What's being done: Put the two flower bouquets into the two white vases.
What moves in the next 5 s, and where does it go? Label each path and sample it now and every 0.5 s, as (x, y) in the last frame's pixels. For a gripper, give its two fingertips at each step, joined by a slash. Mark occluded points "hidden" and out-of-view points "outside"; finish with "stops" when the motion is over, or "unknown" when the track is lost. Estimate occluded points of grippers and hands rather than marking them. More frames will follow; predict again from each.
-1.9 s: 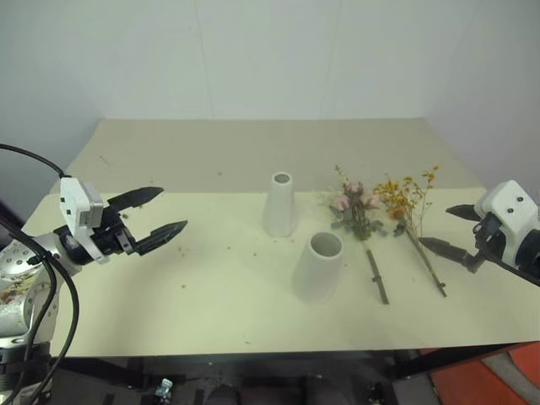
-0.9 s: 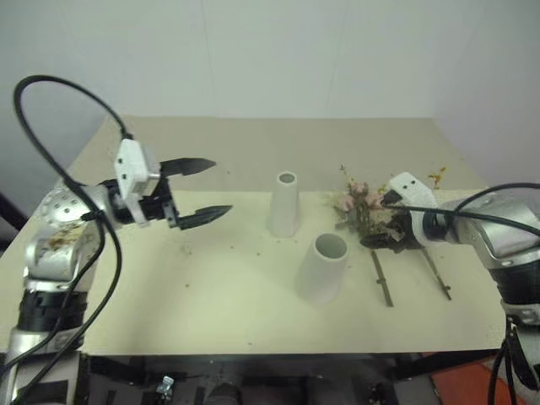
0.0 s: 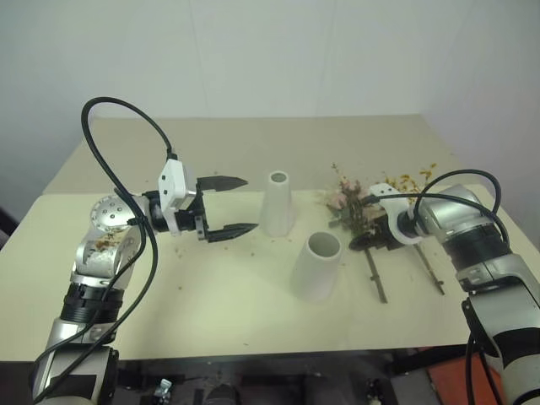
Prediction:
pink rose bouquet: (359, 224) (352, 222) (369, 72) (354, 39) (332, 54) (319, 63) (308, 72) (295, 89) (299, 99) (285, 110) (294, 117)
left gripper: (248, 182)/(259, 224) (243, 186)/(256, 226) (237, 181)/(251, 223) (227, 172)/(246, 208) (225, 172)/(244, 207) (220, 175)/(240, 209) (218, 177)/(239, 211) stops
right gripper: (359, 202)/(348, 246) (358, 223)/(356, 239) (366, 110)/(364, 118) (336, 71)/(330, 69) (313, 86)/(307, 85) (303, 95)/(297, 94) (293, 106)/(287, 106) (288, 132)/(280, 133) (289, 140)/(271, 147) (292, 144)/(271, 160) (321, 138)/(297, 158)

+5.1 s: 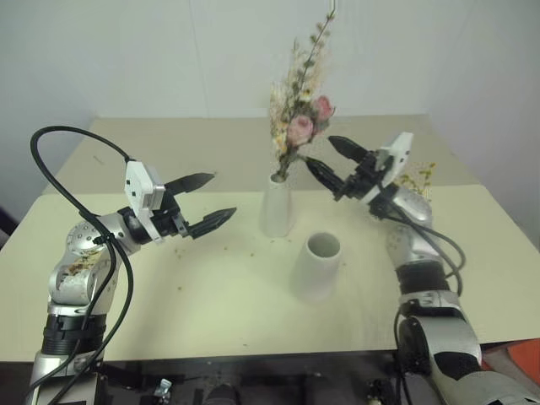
pink rose bouquet: (297, 118) (285, 120) stops
yellow flower bouquet: (408, 218) (405, 217) (408, 218) (405, 217) (408, 215) (443, 153) (468, 80) (418, 100) (386, 129) (370, 155) (360, 186)
left gripper: (214, 175)/(237, 208) (230, 192)/(245, 231) (240, 204)/(251, 246) (257, 191)/(269, 236) (268, 188)/(278, 235) (263, 193)/(273, 238) (258, 203)/(268, 246) (259, 212)/(269, 254) stops
right gripper: (328, 137)/(304, 157) (397, 177)/(368, 196) (419, 205)/(400, 240) (420, 207)/(402, 240) (413, 228)/(407, 238) (430, 179)/(425, 183) (425, 118)/(419, 118) (367, 146)/(360, 147) (336, 185)/(329, 187) (339, 201)/(330, 212) (354, 212)/(342, 236)

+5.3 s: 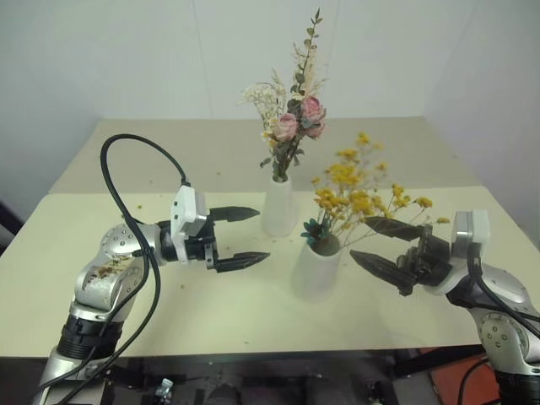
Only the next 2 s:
left gripper: (261, 213)/(271, 254) (235, 214)/(247, 255) (203, 216)/(218, 258) (172, 219)/(190, 261) (158, 220)/(179, 261)
right gripper: (363, 219)/(349, 251) (399, 223)/(386, 257) (444, 225)/(431, 261) (489, 228)/(476, 265) (480, 224)/(469, 262)

